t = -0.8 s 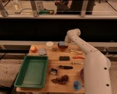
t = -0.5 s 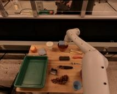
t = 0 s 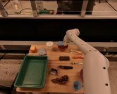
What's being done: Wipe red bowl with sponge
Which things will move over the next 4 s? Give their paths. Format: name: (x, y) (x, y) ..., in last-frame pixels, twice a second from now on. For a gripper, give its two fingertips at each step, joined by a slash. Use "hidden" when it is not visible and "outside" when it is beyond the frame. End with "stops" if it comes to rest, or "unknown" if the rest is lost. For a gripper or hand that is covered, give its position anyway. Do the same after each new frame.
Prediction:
blue sponge: (61, 43) (61, 44) (63, 45) (64, 45) (64, 45) (62, 43) stops
robot's right gripper: (64, 42)/(64, 41) (65, 43)/(64, 42) (66, 44)/(66, 43) (68, 44)/(68, 43) (66, 43)/(66, 42) (65, 41)/(65, 41) (64, 42)/(64, 41) (65, 42)/(65, 41) (65, 42)/(65, 40)

